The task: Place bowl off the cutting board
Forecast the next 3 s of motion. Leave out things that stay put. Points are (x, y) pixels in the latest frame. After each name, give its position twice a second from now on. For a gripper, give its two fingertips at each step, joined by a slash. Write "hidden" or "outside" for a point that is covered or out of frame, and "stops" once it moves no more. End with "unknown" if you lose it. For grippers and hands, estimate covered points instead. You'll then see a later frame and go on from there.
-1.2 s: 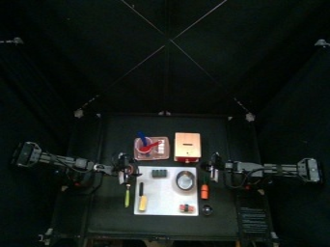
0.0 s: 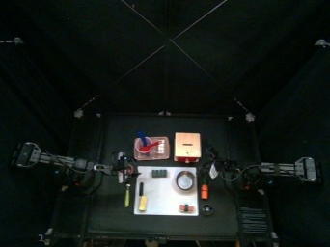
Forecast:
small steel bowl: (186, 180) (186, 181) (186, 182) (187, 182) (198, 178) (210, 164) (211, 161)
robot's right gripper: (197, 173)/(200, 166) (195, 175)/(200, 170) (190, 179)/(195, 174) (190, 179)/(193, 176) (197, 175)/(199, 173) (216, 161)/(219, 160) (217, 157)/(221, 156)

